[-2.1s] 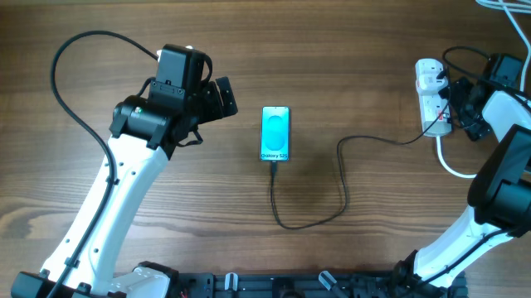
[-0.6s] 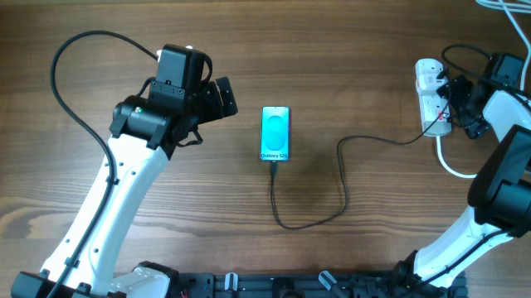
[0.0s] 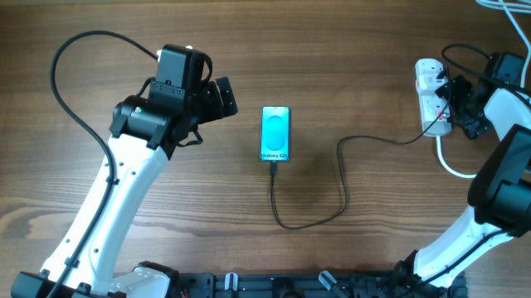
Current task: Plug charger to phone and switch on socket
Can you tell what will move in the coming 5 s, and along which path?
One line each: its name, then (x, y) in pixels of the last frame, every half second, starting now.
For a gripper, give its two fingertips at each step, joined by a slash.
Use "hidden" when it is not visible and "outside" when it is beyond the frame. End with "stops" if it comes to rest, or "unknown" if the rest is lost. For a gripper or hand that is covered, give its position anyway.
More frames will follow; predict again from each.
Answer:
robot's right gripper: (442, 95)/(465, 124) (460, 91)/(488, 126) (455, 113)/(487, 150) (444, 143)/(478, 175) (443, 142)/(476, 175) (443, 142)/(477, 174) (409, 140)/(458, 144) (392, 155)/(440, 150) (383, 149)/(429, 141) (375, 155)/(420, 148) (381, 153)/(428, 149)

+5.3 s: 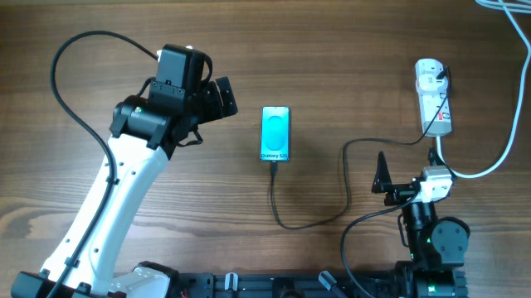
robot's left gripper: (185, 106)/(228, 95) (185, 106)/(228, 95) (184, 105)/(228, 95) (167, 153)/(210, 144) (153, 154)/(196, 151) (161, 157)/(201, 161) (140, 157)/(183, 155) (132, 161)/(174, 155) (133, 159)/(178, 156) stops

